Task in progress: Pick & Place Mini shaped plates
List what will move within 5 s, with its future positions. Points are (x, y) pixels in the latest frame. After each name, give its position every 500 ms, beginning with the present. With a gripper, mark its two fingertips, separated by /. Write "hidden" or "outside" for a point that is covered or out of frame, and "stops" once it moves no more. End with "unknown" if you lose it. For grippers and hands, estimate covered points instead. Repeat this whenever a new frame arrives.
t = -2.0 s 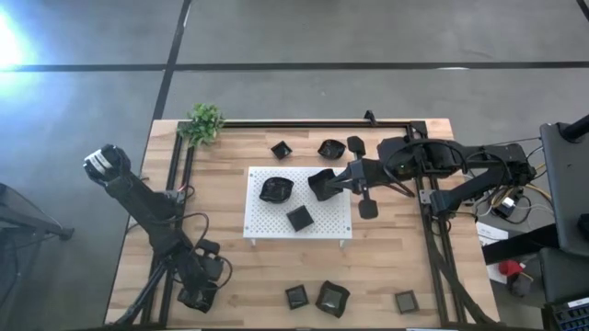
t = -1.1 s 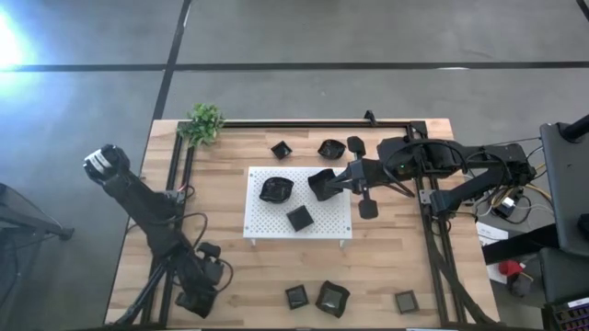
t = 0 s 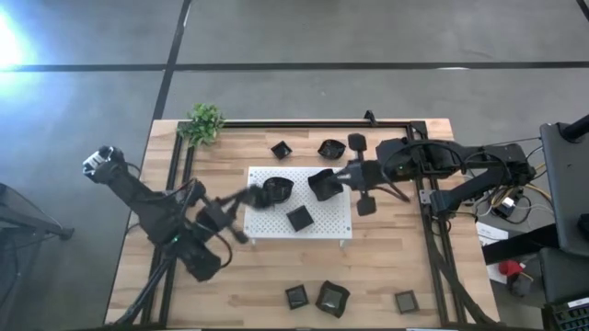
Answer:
black wavy square plate: (258, 197) (259, 181) (260, 165) (260, 150) (264, 152) (272, 154) (274, 156) (281, 155) (305, 159) (329, 163) (326, 169)
robot's left gripper: (247, 190)/(247, 190) (246, 146)/(246, 146) (247, 142)/(247, 142) (250, 144)/(250, 144) (253, 145)/(253, 145) (264, 149)/(264, 149) stops
robot's right gripper: (328, 179)/(328, 179) (312, 159)/(312, 159) (296, 151)/(296, 151) (283, 155)/(284, 150) (281, 154)/(282, 147) (281, 150)/(282, 145) (282, 147)/(282, 147) (289, 143)/(289, 143) (318, 141)/(318, 141) (340, 156)/(340, 156) (339, 170)/(339, 170)

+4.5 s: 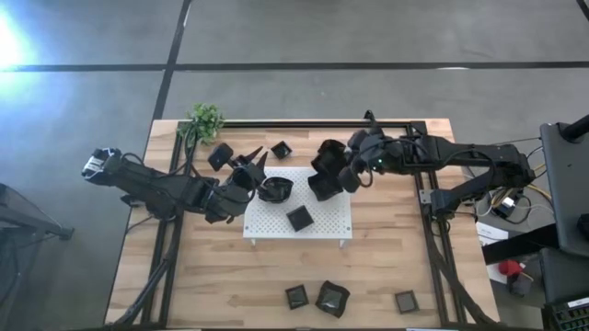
black wavy square plate: (329, 163) (326, 169) (324, 175) (323, 178) (323, 181) stops
robot's left gripper: (262, 147)/(266, 151) (263, 147)/(267, 151) (271, 155)/(274, 160) (270, 155)/(274, 160) (270, 155)/(274, 160) (270, 155)/(274, 160) (268, 155)/(271, 159) (267, 156)/(271, 161) (266, 162)/(270, 167) (281, 207)/(281, 213) (277, 245)/(275, 251)
robot's right gripper: (340, 156)/(340, 156) (339, 170)/(339, 170) (337, 179)/(337, 179) (336, 179)/(337, 179) (334, 179)/(339, 177) (337, 172)/(340, 170) (349, 162)/(349, 162) (367, 158)/(367, 158) (368, 159)/(368, 159) (368, 165)/(368, 165) (366, 167)/(366, 166)

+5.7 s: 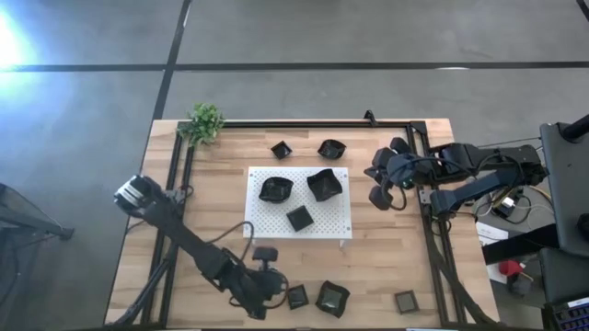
small black square plate: (296, 297) (296, 297) (296, 298) (296, 299) (296, 301) (304, 282) (301, 240) (300, 213) (299, 216) stops
robot's left gripper: (284, 284)/(283, 290) (287, 288)/(287, 293) (290, 285)/(290, 291) (289, 290)/(290, 295) (291, 293)/(291, 293) (298, 277)/(298, 277) (292, 228)/(292, 228) (292, 209)/(292, 209) stops

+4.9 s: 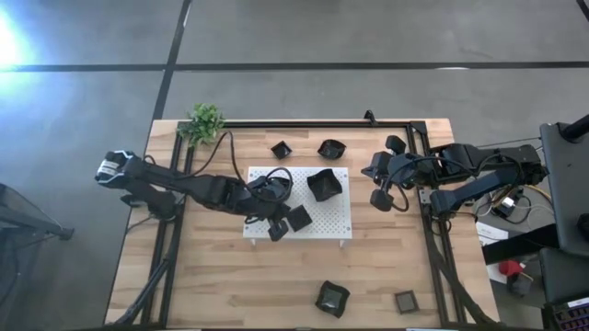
robot's right gripper: (362, 172)/(362, 172) (366, 171)/(366, 171) (373, 179)/(373, 178) (374, 151)/(374, 151) (366, 139)/(366, 139) (363, 136)/(363, 136) (352, 138)/(352, 138) (343, 145)/(345, 142) (342, 147)/(344, 145) stops

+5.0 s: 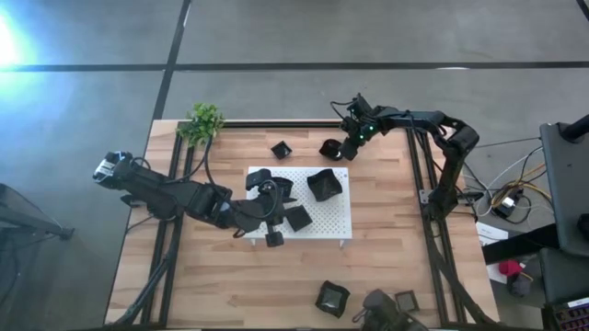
black leaf-shaped plate: (333, 149) (341, 141) (347, 131) (351, 126) (343, 133) (335, 140) (331, 143) (330, 143) (329, 143) (329, 142) (322, 145)
robot's left gripper: (296, 200)/(297, 205) (296, 200)/(297, 206) (296, 199)/(297, 205) (303, 177)/(305, 182) (313, 148)/(316, 153) (320, 143)/(323, 148) (317, 138)/(320, 143) (316, 138)/(319, 142) (314, 135)/(317, 139) stops
robot's right gripper: (342, 149)/(343, 149) (351, 138)/(351, 138) (368, 122)/(368, 122) (363, 123)/(363, 123) (349, 135)/(349, 135) (345, 136)/(345, 136) stops

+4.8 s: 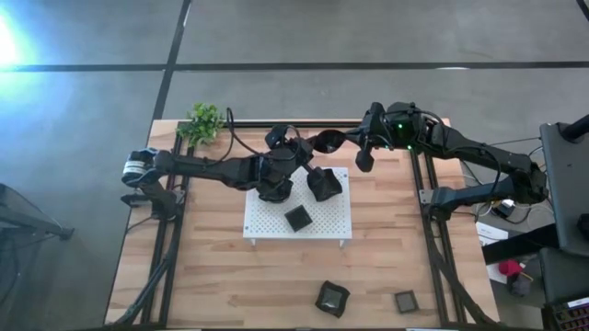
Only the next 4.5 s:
black leaf-shaped plate: (329, 142) (311, 150) (294, 159) (276, 167) (280, 181) (279, 184) (278, 187) stops
robot's left gripper: (315, 137)/(315, 137) (314, 136)/(314, 136) (283, 152)/(283, 152) (261, 168)/(261, 168) (267, 181)/(267, 181) (265, 185)/(265, 185) (264, 183)/(266, 184) (259, 179)/(262, 181) (253, 167)/(256, 169) (255, 175)/(257, 177)
robot's right gripper: (342, 136)/(342, 135) (344, 135)/(346, 129) (356, 136)/(357, 129) (359, 135)/(360, 130) (359, 135)/(360, 130) (359, 135)/(360, 130) (359, 135)/(360, 130) (360, 136)/(361, 131) (363, 139)/(364, 135) (366, 181)/(366, 181)

